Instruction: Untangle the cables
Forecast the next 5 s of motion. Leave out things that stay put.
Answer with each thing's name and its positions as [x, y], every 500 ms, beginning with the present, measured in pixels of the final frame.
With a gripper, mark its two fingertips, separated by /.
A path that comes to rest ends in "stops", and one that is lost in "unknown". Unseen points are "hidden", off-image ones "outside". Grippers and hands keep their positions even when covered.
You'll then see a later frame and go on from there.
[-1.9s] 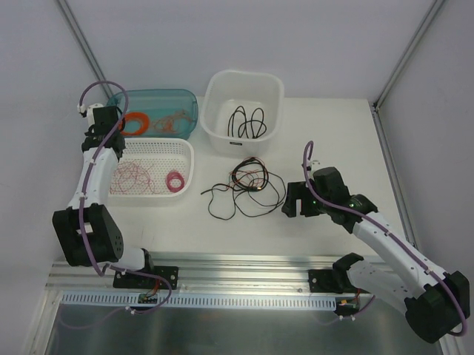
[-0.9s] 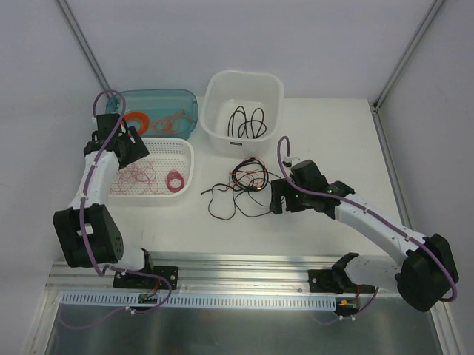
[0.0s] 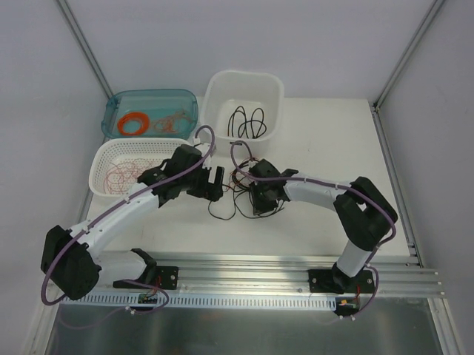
thin orange wire: [247, 176] [253, 180] [253, 181] [253, 181] [253, 181] [253, 180] [253, 180] [253, 180] [249, 165] [240, 131] [216, 95]
robot's left gripper: [200, 186]/[222, 193] [228, 189]/[246, 199] [240, 185]/[253, 194] [241, 187]/[251, 195] [237, 177]/[254, 188] [237, 165]/[246, 170] [244, 186]/[252, 192] [244, 193]/[247, 195] [251, 166]/[252, 166] [244, 89]/[245, 90] [174, 43]/[175, 43]
robot's right gripper: [254, 213]/[257, 213] [282, 217]/[283, 217] [285, 218]/[294, 217] [287, 209]/[300, 207] [295, 202]/[317, 201] [299, 202]/[323, 202] stops

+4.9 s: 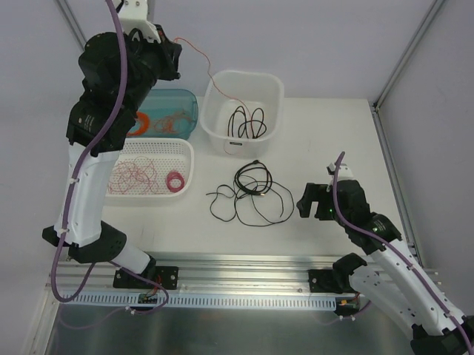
thin orange wire: [221, 95] [178, 97] [149, 96] [141, 69] [142, 53] [155, 85] [168, 117] [171, 121] stops
thin black cable: [263, 203] [263, 203] [263, 203] [263, 203] [263, 203] [263, 203] [263, 203] [263, 203] [263, 203] [261, 204] [252, 184]
robot's left gripper: [180, 45]/[181, 45] [136, 33]/[137, 33] [130, 38]/[131, 38] [134, 21]/[135, 21] [131, 7]/[132, 7] [160, 74]/[161, 74] [172, 113]/[181, 110] [182, 128]/[206, 127] [179, 183]/[203, 188] [167, 182]/[193, 186] [164, 181]/[190, 185]
robot's right gripper: [299, 203]/[324, 203] [296, 205]/[321, 204] [294, 206]/[318, 205] [292, 206]/[317, 205] [291, 205]/[316, 204] [291, 206]/[316, 205] [289, 206]/[314, 205] [281, 205]/[303, 203] [261, 212]/[274, 209] [253, 218]/[255, 217] [256, 174]/[256, 174]

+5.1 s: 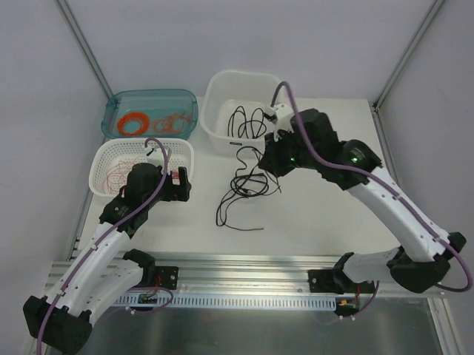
thin black cable: [250, 180] [271, 191] [281, 160] [298, 167] [298, 205] [294, 226] [289, 232] [294, 228] [305, 214] [311, 193] [316, 205]
flat black cable: [237, 202] [251, 210] [248, 205] [250, 205] [252, 207] [253, 208] [253, 208] [255, 208] [260, 208] [267, 209] [269, 210]
coiled thick black cable: [250, 184] [260, 193] [258, 185] [259, 188] [261, 193] [262, 195] [262, 195] [265, 194] [272, 190] [277, 192] [278, 193]
robot's right gripper: [261, 164]/[261, 164] [292, 152]/[292, 152] [294, 112]/[294, 112] [310, 118]/[310, 118] [308, 194]/[310, 194] [286, 218]/[298, 217] [284, 223]/[295, 221] [291, 222]/[291, 222] [305, 204]/[305, 204] [317, 149]/[317, 149] [315, 186]/[315, 186]

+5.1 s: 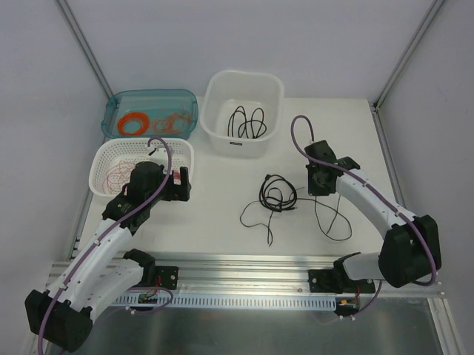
thin black cable: [317, 212] [317, 212] [317, 213] [317, 213] [317, 212] [309, 209] [283, 203] [304, 206] [309, 208] stops
flat black cable: [269, 210] [269, 210] [269, 210] [269, 210] [269, 210] [264, 211] [251, 213] [263, 209] [264, 209] [256, 206] [231, 199]
coiled thick black cable: [278, 193] [278, 193] [278, 193] [278, 193] [277, 193] [271, 194] [253, 194] [272, 193] [273, 193] [263, 189] [235, 178]
robot's left gripper: [163, 182]/[190, 185] [163, 181]/[189, 185] [163, 181]/[189, 184] [162, 181]/[189, 185] [162, 181]/[188, 185] [162, 181]/[188, 185] [168, 184]/[193, 188] [218, 183]/[242, 190] [242, 186]/[264, 189] [247, 189]/[248, 189] [214, 178]/[215, 178]
robot's right gripper: [316, 193]/[317, 193] [317, 200]/[327, 202] [316, 198]/[325, 206] [312, 195]/[321, 203] [312, 197]/[315, 199] [300, 197]/[300, 197] [274, 194]/[274, 194] [298, 193]/[298, 193] [299, 201]/[299, 201] [301, 202]/[301, 202] [312, 205]/[312, 205]

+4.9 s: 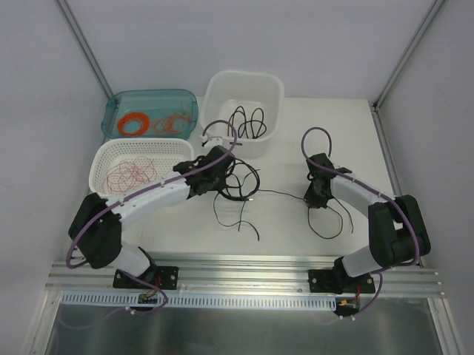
thin black cable: [311, 207] [318, 211] [321, 213] [310, 210] [307, 210] [308, 210] [312, 211] [315, 211] [316, 211] [317, 210] [315, 199]
flat black cable: [236, 200] [205, 192] [219, 206] [224, 213] [225, 217] stops
coiled thick black cable: [238, 180] [211, 169] [229, 189] [236, 200] stops
robot's left gripper: [219, 182]/[220, 182] [191, 175]/[192, 175] [208, 192]/[209, 192] [218, 202]/[223, 202] [209, 186]/[234, 185] [186, 174]/[213, 174] [175, 178]/[202, 180] [175, 176]/[202, 179] stops
robot's right gripper: [310, 205]/[310, 205] [329, 206]/[329, 206] [321, 201]/[322, 201] [290, 197]/[298, 199] [268, 199]/[290, 202] [267, 198]/[288, 202] [281, 199]/[304, 202] [286, 198]/[310, 202] [285, 198]/[305, 204] [293, 201]/[293, 201] [292, 200]/[292, 200]

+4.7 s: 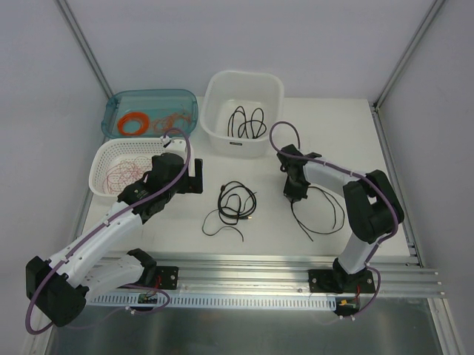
thin black cable: [317, 210] [313, 190] [308, 159] [272, 116] [247, 110] [243, 122] stops
flat black cable: [225, 217] [225, 217] [225, 217] [225, 217] [225, 217] [225, 217] [225, 217] [225, 217] [226, 215] [247, 193] [289, 150]
coiled thick black cable: [237, 200] [237, 200] [237, 200] [237, 200] [237, 200] [237, 200] [237, 200] [237, 200] [237, 200] [239, 201] [250, 205]
robot's left gripper: [173, 176]/[201, 178] [171, 175]/[199, 178] [171, 175]/[199, 178] [171, 175]/[199, 177] [171, 175]/[199, 178] [171, 175]/[199, 178] [173, 176]/[200, 179] [157, 172]/[186, 172] [155, 172]/[184, 171] [158, 173]/[187, 173] [161, 174]/[189, 175]
robot's right gripper: [292, 201]/[293, 201] [293, 191]/[293, 191] [295, 141]/[295, 141] [261, 90]/[261, 90] [232, 97]/[232, 97] [232, 111]/[248, 106] [238, 168]/[252, 160] [220, 218]/[228, 209] [229, 220]/[229, 220] [252, 153]/[252, 153] [300, 106]/[300, 106]

